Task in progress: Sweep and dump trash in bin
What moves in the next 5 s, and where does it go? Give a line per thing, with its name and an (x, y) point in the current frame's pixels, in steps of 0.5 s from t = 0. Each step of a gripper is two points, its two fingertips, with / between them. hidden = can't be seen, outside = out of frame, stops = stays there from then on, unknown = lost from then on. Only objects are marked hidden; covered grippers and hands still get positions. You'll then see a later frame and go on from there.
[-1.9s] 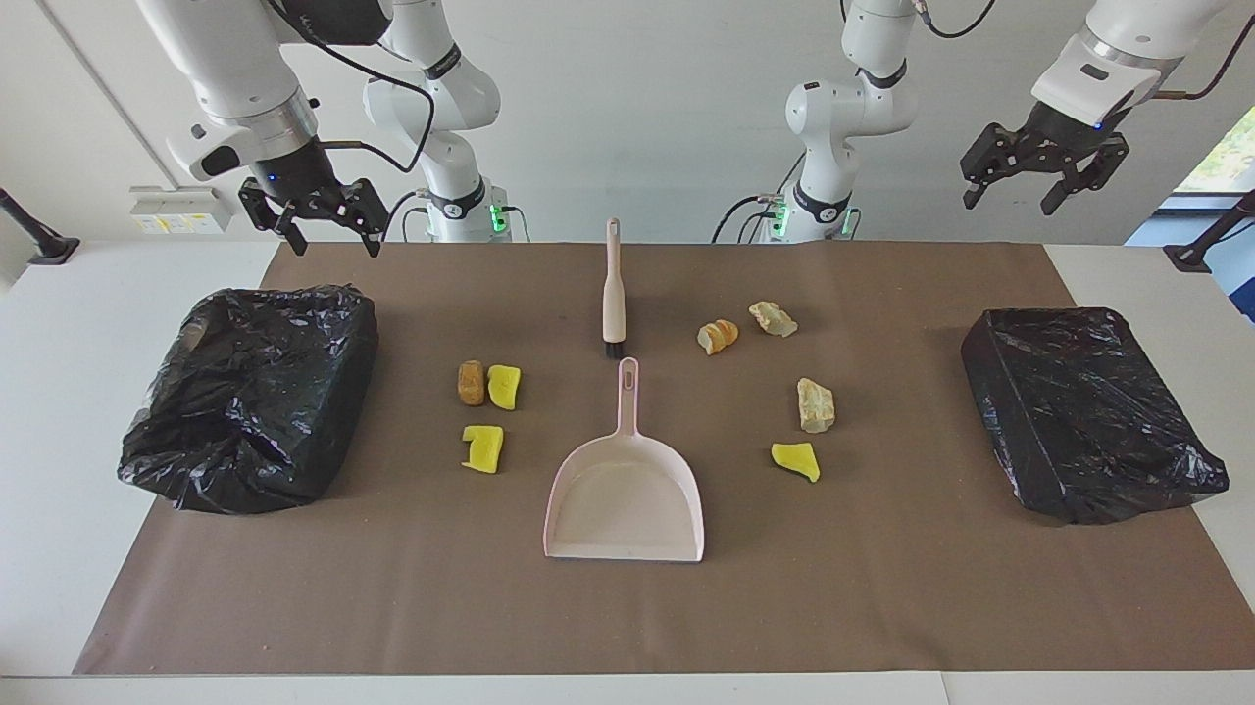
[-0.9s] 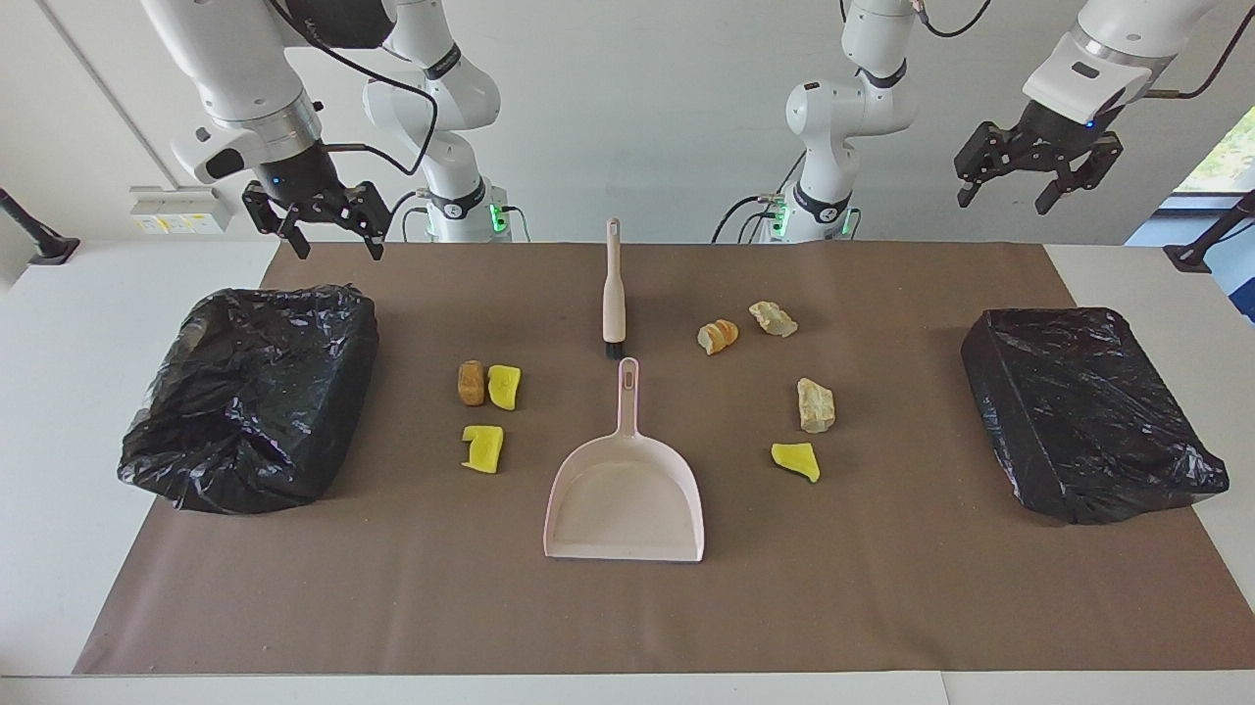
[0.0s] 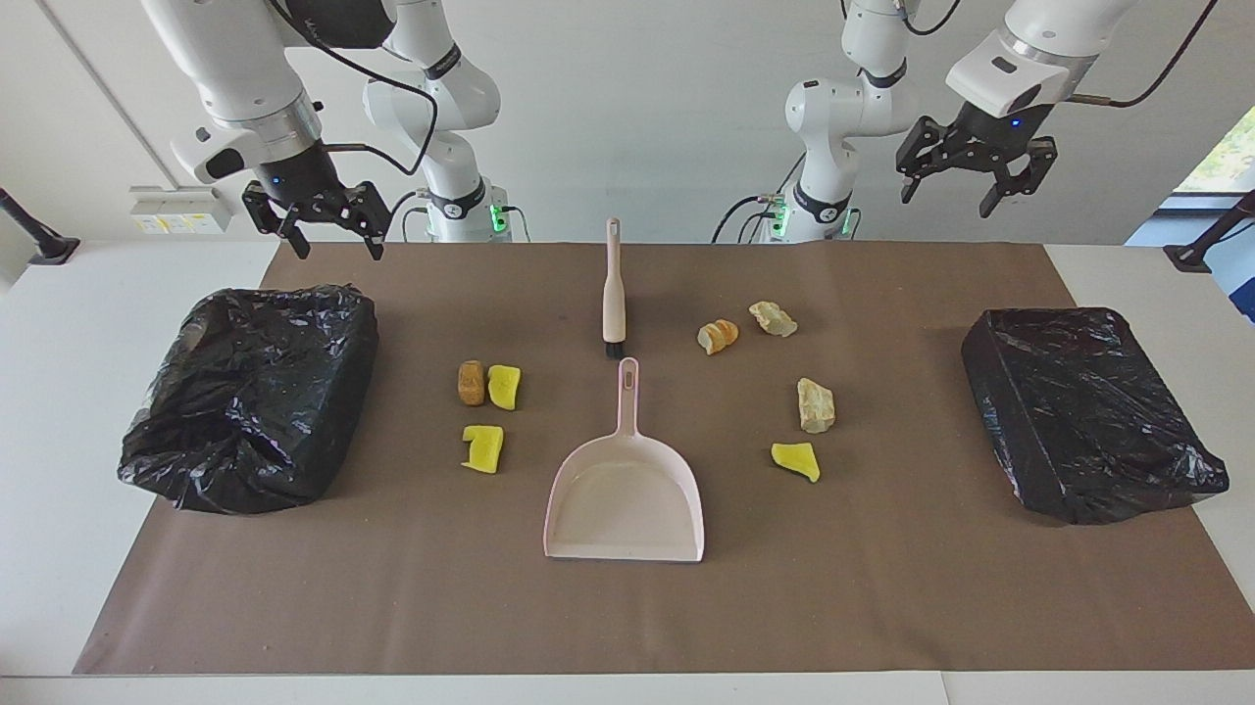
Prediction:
pink hand brush with black bristles: (614, 296) (614, 296) (614, 296) (614, 296) (614, 296) (614, 296) (614, 296) (641, 307) (706, 334) (775, 366) (896, 423)
robot's left gripper: (908, 200)/(980, 212) (787, 212)/(851, 226) (681, 240)/(735, 252) (608, 258)/(655, 268) (599, 249)/(644, 256) (592, 248)/(634, 254) (604, 256)/(630, 258) (624, 263)/(637, 263) (693, 296)/(707, 293) (798, 341)/(811, 337) (879, 366)/(894, 366)
robot's right gripper: (309, 254)/(377, 255) (309, 254)/(377, 255) (309, 254)/(377, 255) (309, 254)/(377, 255) (309, 254)/(377, 255) (309, 254)/(377, 255) (312, 253)/(379, 254) (328, 240)/(396, 238) (400, 291)/(465, 288) (541, 372)/(599, 374) (602, 398)/(657, 399)

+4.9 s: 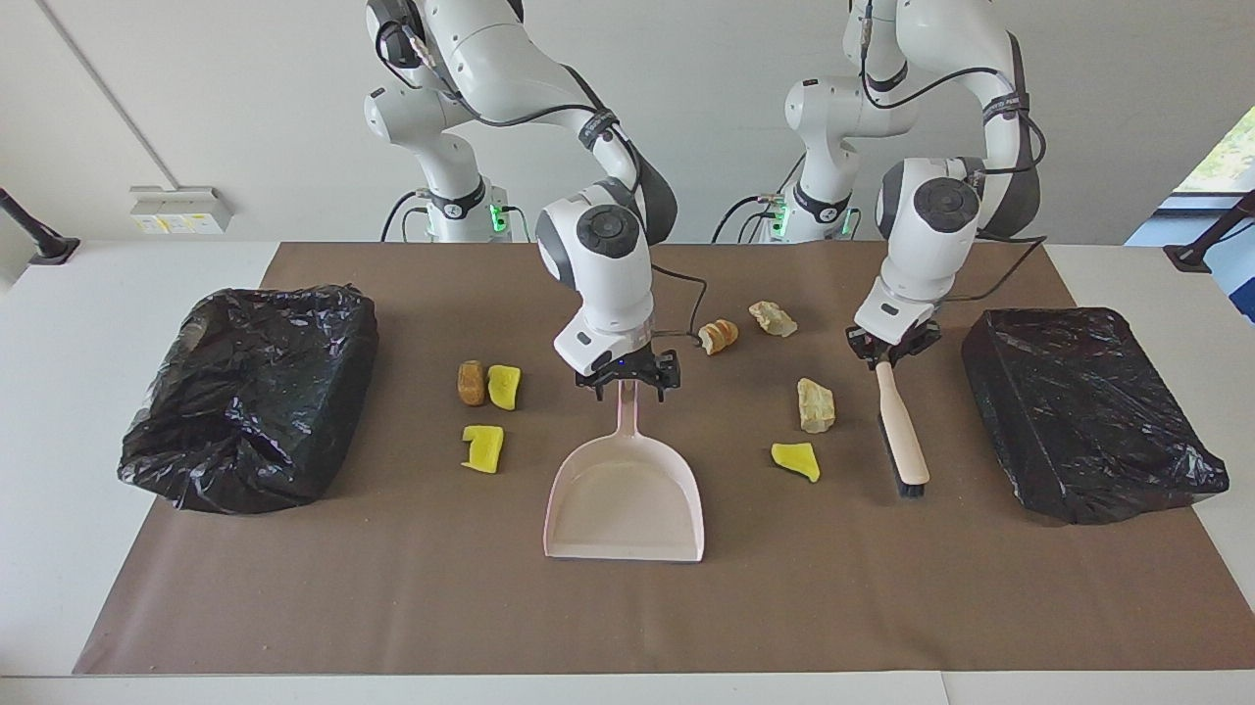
pink dustpan: (625, 486) (625, 486) (624, 483) (621, 480) (612, 409) (621, 359) (637, 349) stops
pink hand brush with black bristles: (898, 423) (879, 423) (854, 416) (810, 405) (771, 384) (787, 381) (796, 391) (770, 395) (714, 374) (696, 348) (771, 342)
large beige chunk: (816, 405) (816, 405) (803, 400) (781, 390) (753, 373) (748, 366) (751, 366) (746, 365) (739, 361) stops
yellow sponge wedge: (796, 460) (796, 460) (784, 452) (762, 437) (734, 416) (725, 407) (726, 407) (723, 405) (699, 371) (669, 323) (669, 323)
robot's left gripper: (875, 366)/(890, 365) (871, 368)/(886, 369) (832, 360)/(847, 363) (794, 341)/(808, 345) (772, 319)/(786, 322) (784, 315)/(798, 316) (806, 338)/(821, 339) (752, 342)/(766, 346) (685, 307)/(698, 311) (697, 299)/(711, 303) (782, 279)/(796, 280)
robot's right gripper: (602, 397)/(658, 398) (603, 404)/(645, 405) (607, 412)/(626, 412) (557, 374)/(574, 367) (533, 312)/(544, 299) (548, 328)/(553, 314) (568, 337)/(572, 324) stops

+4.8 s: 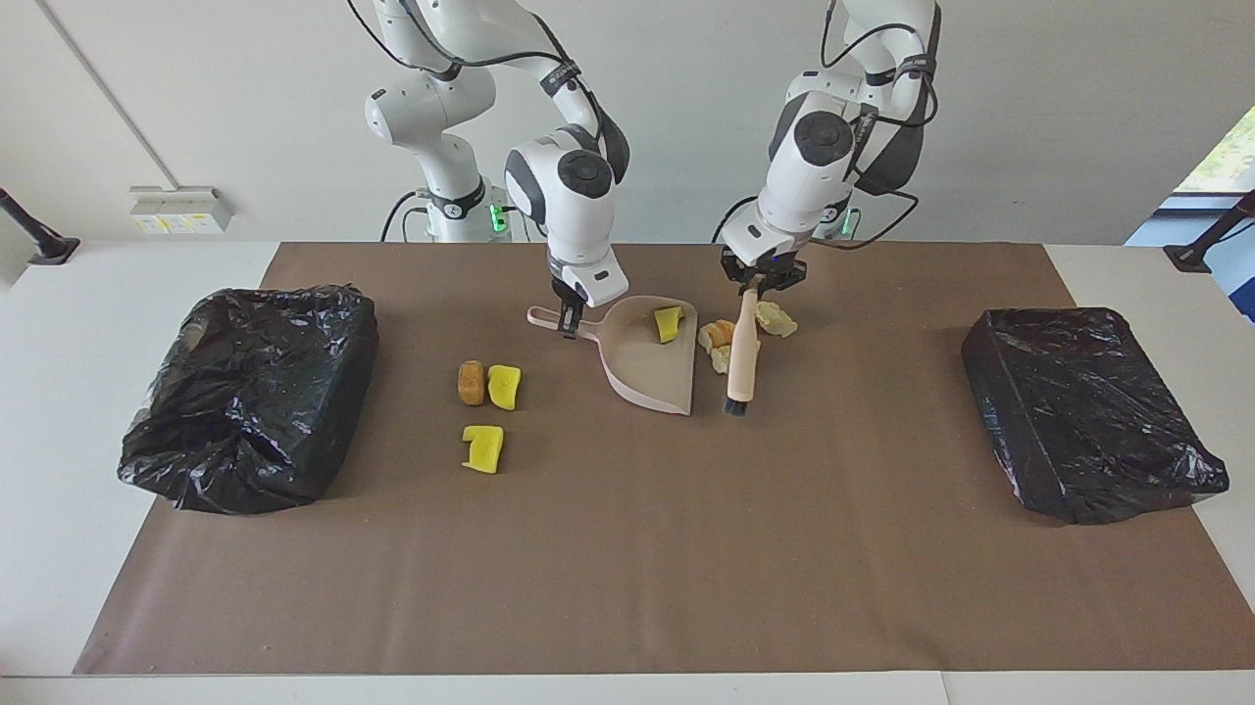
pink dustpan: (643, 349) (643, 349) (643, 349) (643, 349) (643, 349) (643, 349) (643, 349) (634, 352) (592, 357) (438, 358) (304, 345)
pink hand brush with black bristles: (743, 347) (813, 335) (866, 323) (824, 304) (783, 295) (743, 328) (697, 330) (727, 323) (742, 326) (699, 299) (662, 275)
small orange croissant: (718, 335) (718, 335) (718, 335) (718, 335) (718, 335) (699, 336) (653, 341) (627, 344) (586, 347) (442, 350) (310, 337)
small beige chunk: (773, 317) (773, 317) (773, 317) (773, 317) (766, 319) (730, 345) (666, 346) (635, 346) (593, 349) (448, 351) (320, 337)
large beige chunk: (735, 356) (735, 356) (735, 356) (735, 356) (735, 356) (719, 379) (674, 384) (649, 387) (599, 392) (423, 395) (274, 380)
yellow sponge wedge: (669, 323) (669, 323) (669, 323) (669, 323) (669, 323) (669, 323) (660, 320) (652, 321) (617, 324) (480, 329) (357, 318)
robot's left gripper: (755, 289)/(769, 291) (809, 281)/(823, 280) (832, 275)/(845, 271) (777, 258)/(788, 252) (733, 273)/(744, 268) (691, 294)/(704, 293) (671, 283)/(684, 284) (717, 270)/(731, 272) (741, 276)/(755, 277) (684, 248)/(697, 248) (640, 226)/(653, 226)
robot's right gripper: (570, 337)/(574, 323) (570, 337)/(574, 323) (570, 337)/(574, 323) (570, 337)/(574, 324) (570, 337)/(574, 324) (570, 338)/(574, 324) (570, 338)/(573, 324) (562, 339)/(566, 325) (510, 338)/(516, 324) (348, 326)/(362, 312) (148, 289)/(166, 276)

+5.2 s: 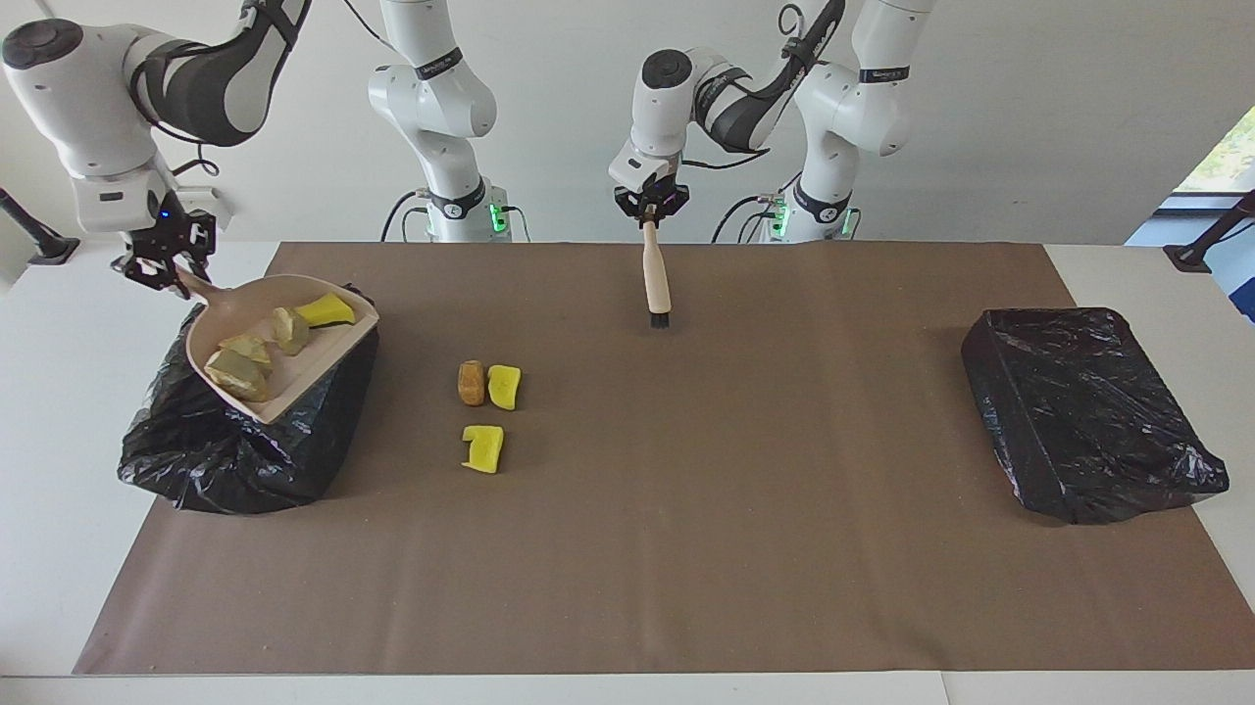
pink dustpan: (271, 339) (200, 338) (187, 337) (170, 298) (246, 319) (359, 383) (472, 449) (531, 478) (616, 491) (630, 490) (630, 490)
small orange croissant: (276, 331) (244, 333) (300, 345) (326, 351) hidden hidden (326, 351) stops
small beige chunk: (288, 331) (240, 337) (268, 352) (280, 358) hidden hidden (280, 358) stops
large beige chunk: (237, 372) (248, 381) (286, 388) (286, 390) hidden hidden (286, 390) stops
yellow sponge wedge: (326, 311) (272, 309) (294, 323) (304, 333) hidden hidden (304, 333) stops
robot's left gripper: (640, 226)/(653, 226) (639, 228)/(651, 227) (639, 232)/(651, 232) (639, 234)/(651, 234) (635, 246)/(670, 245) (682, 280)/(734, 284) (792, 281)/(857, 292) (918, 243)/(996, 254) (952, 228)/(1031, 240) (968, 227)/(1046, 237) (974, 219)/(1052, 228)
robot's right gripper: (112, 284)/(130, 272) (97, 297)/(109, 281) (84, 307)/(88, 288) (19, 222)/(30, 206) (154, 245)/(174, 235) (298, 313)/(319, 306) (465, 379)/(486, 375) (601, 400)/(620, 401) (637, 412)/(655, 414) (629, 404)/(658, 407) (595, 320)/(652, 325)

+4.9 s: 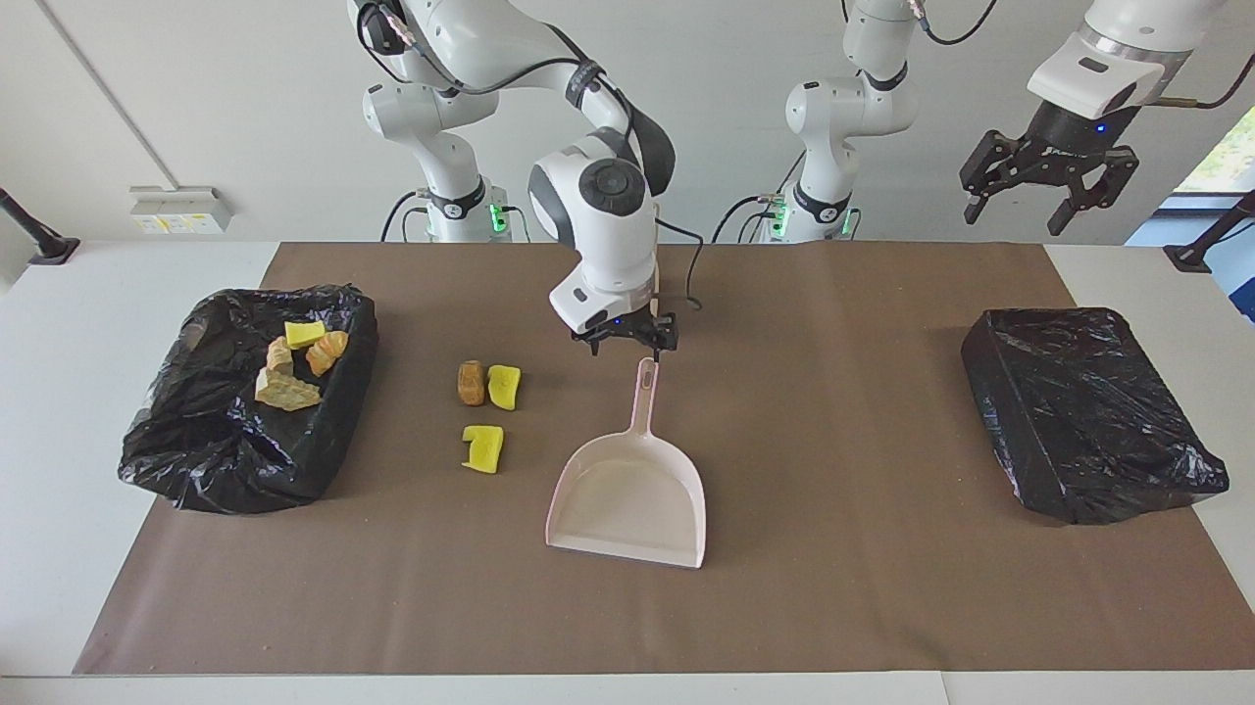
pink dustpan: (630, 490) (630, 490) (630, 490) (630, 490) (630, 490) (630, 490) (628, 491) (625, 496) (653, 496) (670, 448) (665, 411)
pink hand brush with black bristles: (647, 278) (647, 278) (647, 278) (647, 278) (647, 278) (638, 278) (585, 285) (466, 320) (423, 356) (459, 355) (444, 343)
small brown bread roll: (471, 382) (471, 382) (471, 382) (471, 382) (471, 382) (471, 382) (471, 382) (471, 382) (472, 381) (487, 378) (496, 377)
robot's left gripper: (976, 220)/(1053, 229) (974, 224)/(1054, 234) (888, 281)/(964, 298) (754, 340)/(817, 363) (635, 361)/(689, 380) (629, 370)/(682, 387) (620, 401)/(667, 414) (640, 417)/(658, 422) (686, 419)/(704, 427) (737, 395)/(747, 410) (748, 380)/(751, 396)
robot's right gripper: (599, 354)/(654, 360) (605, 253)/(659, 256) (621, 230)/(666, 231) (626, 234)/(670, 235) (638, 237)/(658, 238) (638, 235)/(650, 235) (564, 232)/(577, 233) (467, 266)/(481, 267) (417, 306)/(432, 306) (458, 298)/(471, 297) (432, 281)/(446, 282)

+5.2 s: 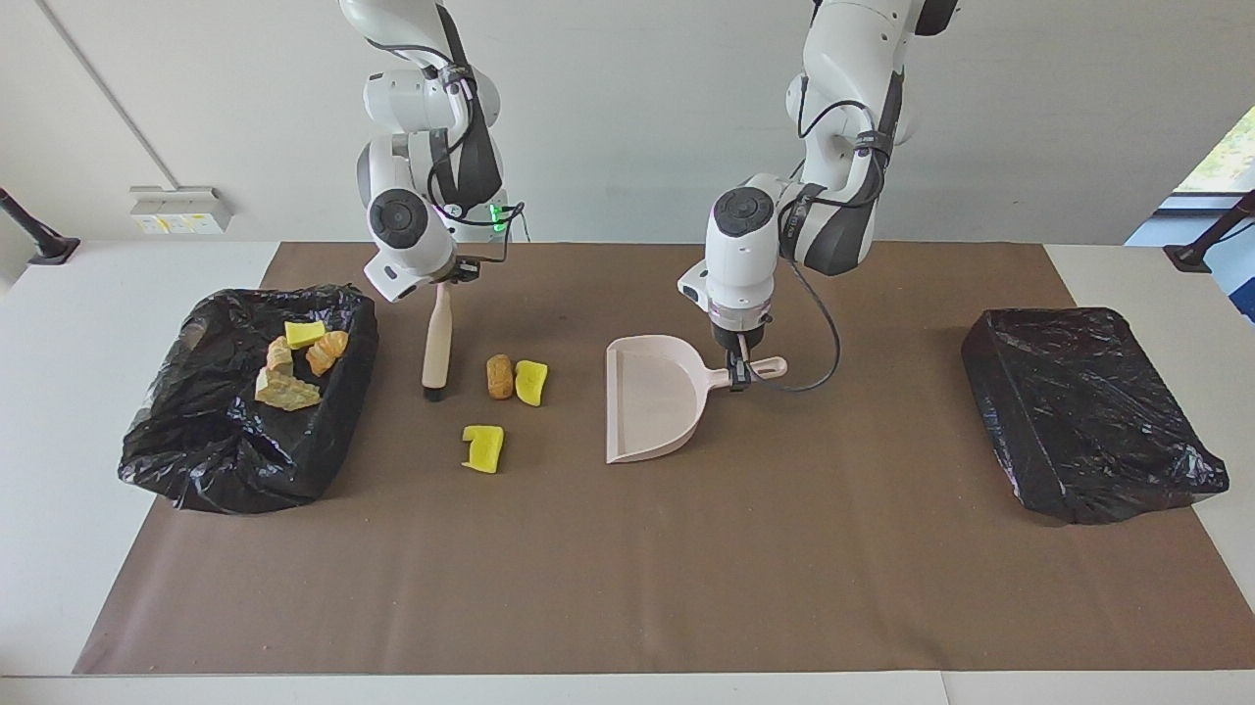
pink hand brush with black bristles: (437, 337) (528, 324) (603, 313) (563, 339) (453, 411) (536, 382) (575, 358) (595, 341) (602, 333) (614, 320) (622, 311)
small brown bread roll: (500, 376) (572, 367) (633, 361) (630, 367) (625, 375) (627, 376) (642, 373) (655, 370) stops
yellow sponge scrap: (531, 382) (572, 389) (606, 396) (607, 398) (610, 405) (613, 405) (642, 404) (667, 403) stops
notched yellow sponge scrap: (482, 446) (482, 446) (482, 446) (482, 447) (477, 451) (562, 419) (603, 397) (625, 380) (630, 374) (637, 366) (643, 358)
robot's right gripper: (441, 278)/(455, 279) (546, 270)/(559, 270) (609, 257)/(622, 254) (495, 292)/(510, 290) (423, 354)/(438, 351) (507, 327)/(520, 323) (594, 294)/(607, 289) (572, 282)/(585, 277) (584, 278)/(597, 274) (602, 262)/(615, 258) (603, 243)/(616, 240)

